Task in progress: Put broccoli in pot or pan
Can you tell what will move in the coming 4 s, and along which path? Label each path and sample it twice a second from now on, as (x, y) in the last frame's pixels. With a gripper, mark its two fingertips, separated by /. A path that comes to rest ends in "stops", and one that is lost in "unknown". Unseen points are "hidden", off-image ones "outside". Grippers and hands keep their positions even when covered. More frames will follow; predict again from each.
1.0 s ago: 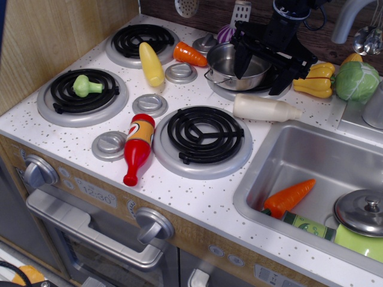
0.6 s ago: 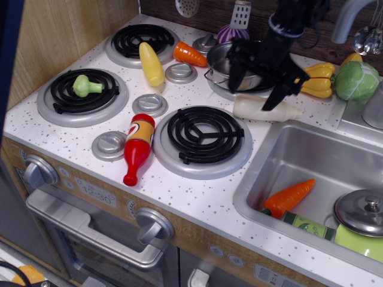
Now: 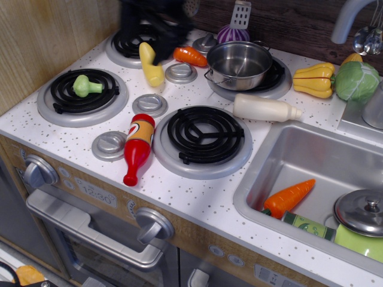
light green toy broccoli: (86, 87) (86, 87) (86, 87) (86, 87) (87, 86) (124, 61) (174, 42) (215, 39) (228, 63)
black robot gripper: (128, 49)/(156, 65) (86, 54)/(109, 75) (63, 66)/(83, 87) (70, 78)/(89, 97) (77, 85)/(89, 99) (111, 64)/(130, 76) (157, 51)/(182, 58) (198, 43)/(224, 54) (212, 61)/(241, 68)

